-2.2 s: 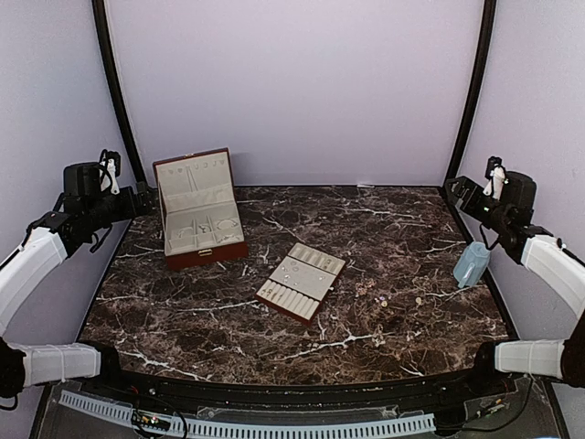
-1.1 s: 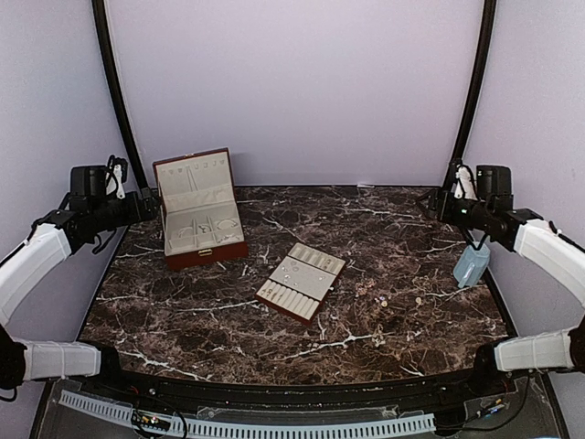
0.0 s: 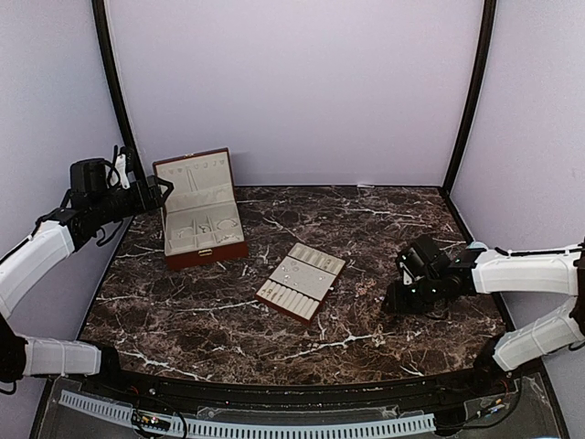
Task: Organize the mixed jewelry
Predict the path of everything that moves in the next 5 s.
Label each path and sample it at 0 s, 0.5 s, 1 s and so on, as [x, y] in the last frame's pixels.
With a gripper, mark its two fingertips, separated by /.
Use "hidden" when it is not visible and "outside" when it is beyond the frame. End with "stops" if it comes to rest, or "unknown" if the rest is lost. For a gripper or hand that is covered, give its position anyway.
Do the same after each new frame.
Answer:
dangling pearl earring: [378, 340] [378, 340] [378, 340] [378, 340] [371, 327] [363, 310] [356, 293] [316, 279] [308, 279] stops
robot's left gripper: [147, 194]/[172, 186] [149, 194]/[173, 186] [149, 193]/[174, 186] [149, 194]/[174, 186] [149, 194]/[174, 187] [165, 197]/[186, 195] [233, 230]/[242, 242] [285, 264]/[288, 283] [295, 255]/[301, 270] [301, 262]/[305, 273] [300, 266]/[304, 274]
robot's right gripper: [384, 306]/[400, 307] [379, 326]/[390, 327] [380, 336]/[388, 335] [393, 332]/[396, 332] [397, 326]/[399, 326] [393, 312]/[395, 312] [358, 281]/[359, 281] [317, 265]/[318, 265] [309, 269]/[309, 269] [308, 269]/[308, 269] [307, 265]/[307, 264]

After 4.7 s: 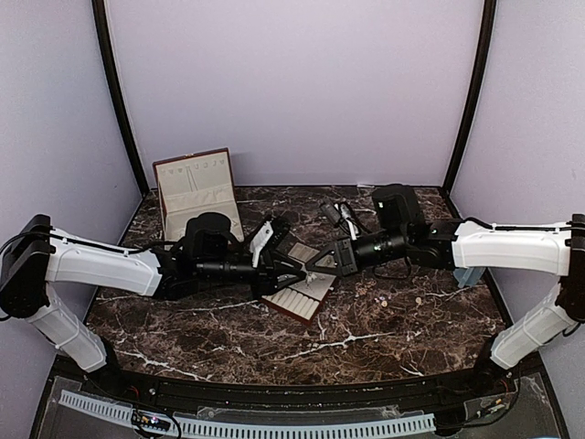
dangling pearl earring: [310, 277] [306, 276] [306, 276] [310, 278] [274, 245] [235, 215] [219, 208] [216, 217] [209, 228] [203, 238] [206, 241]
robot's left gripper: [301, 267]/[304, 275] [301, 267]/[304, 274] [304, 269]/[305, 272] [300, 272]/[301, 272] [272, 240]/[273, 241] [224, 202]/[225, 203] [211, 206]/[212, 207] [208, 213]/[209, 213] [208, 225]/[209, 225] [203, 231]/[204, 231] [207, 237]/[208, 237]
robot's right gripper: [307, 267]/[308, 267] [307, 264]/[307, 264] [305, 262]/[306, 262] [307, 266]/[308, 266] [310, 254]/[321, 252] [337, 244]/[355, 244] [343, 240]/[362, 242] stops

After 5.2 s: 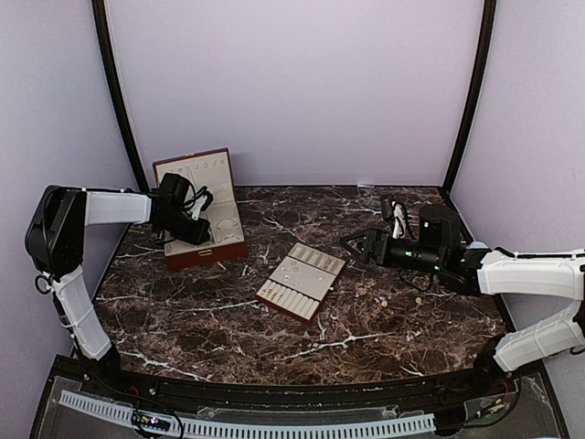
robot's left gripper: [207, 238]/[208, 238] [202, 238]/[207, 240] [193, 236]/[211, 240] [180, 209]/[204, 214] [184, 182]/[207, 186] [209, 180]/[230, 188] [210, 185]/[231, 192] stops
robot's right gripper: [342, 241]/[358, 245] [344, 241]/[361, 245] [345, 239]/[362, 243] [347, 243]/[366, 247] [354, 248]/[373, 250] [361, 279]/[379, 280] [378, 291]/[392, 292] [380, 296]/[389, 297] [381, 300]/[388, 301] [381, 304]/[386, 305] [382, 302]/[383, 302]

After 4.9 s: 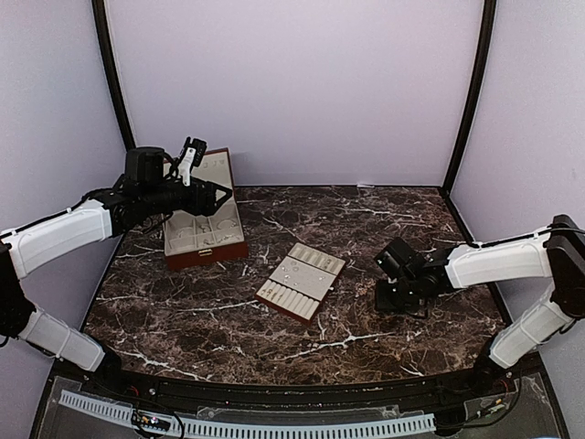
small round stud earring: hidden hidden [355, 270] [326, 258] [308, 257] [301, 259] stops
robot's left gripper: [210, 186]/[231, 193] [210, 189]/[230, 197] [234, 196]/[247, 212] [290, 246]/[287, 259] [302, 261]/[293, 268] [303, 261]/[296, 266] [302, 261]/[300, 263] stops
robot's right gripper: [382, 302]/[383, 302] [370, 285]/[370, 285] [357, 272]/[357, 272] [326, 259]/[326, 259] [310, 258]/[310, 257] [303, 265]/[303, 265] [302, 267]/[302, 267] [302, 265]/[302, 265] [302, 264]/[302, 264] [302, 263]/[303, 263] [305, 264]/[308, 262]

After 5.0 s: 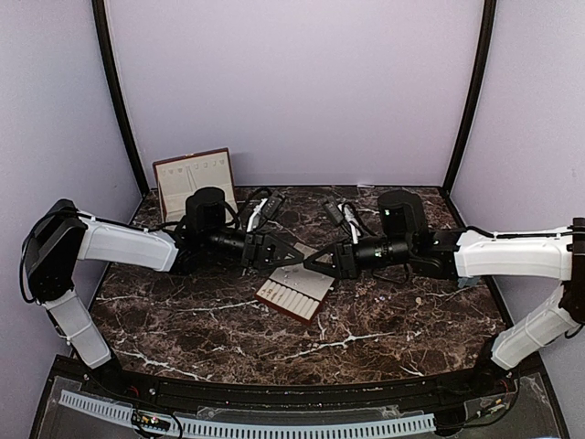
small round stud earring: [303, 260] [301, 260] [300, 255] [300, 256] [298, 265] [299, 274] [297, 283] [298, 286] [299, 288] hidden hidden
robot's left gripper: [303, 259]/[302, 260] [298, 260]/[299, 260] [296, 253]/[297, 254] [295, 252]/[297, 255] [287, 266]/[290, 270] [297, 268]/[300, 271] [292, 285]/[295, 287] [296, 283]/[299, 286] stops
robot's right gripper: [305, 264]/[308, 262] [317, 256]/[324, 252] [335, 248]/[343, 246] [350, 247]/[360, 246] [366, 237]/[377, 240] [362, 250]/[373, 250] [361, 259]/[372, 259] [348, 275]/[359, 273] stops

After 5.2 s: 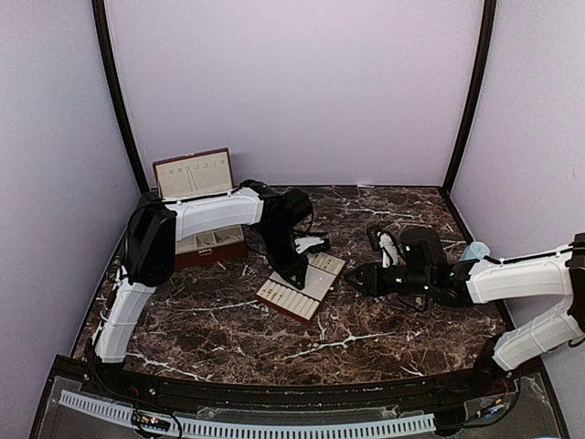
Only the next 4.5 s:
robot's left gripper: [299, 286]/[302, 289] [297, 287]/[300, 290] [299, 287]/[302, 289] [300, 287]/[303, 290] [309, 283]/[312, 285] [323, 269]/[324, 270] [322, 275]/[324, 277] [327, 268]/[328, 269] stops
robot's right gripper: [345, 278]/[356, 276] [344, 278]/[355, 276] [343, 278]/[355, 276] [343, 278]/[354, 276] [352, 267]/[362, 266] [357, 268]/[360, 267] [350, 278]/[351, 276] [339, 280]/[339, 279] [336, 276]/[336, 276] [333, 274]/[333, 273]

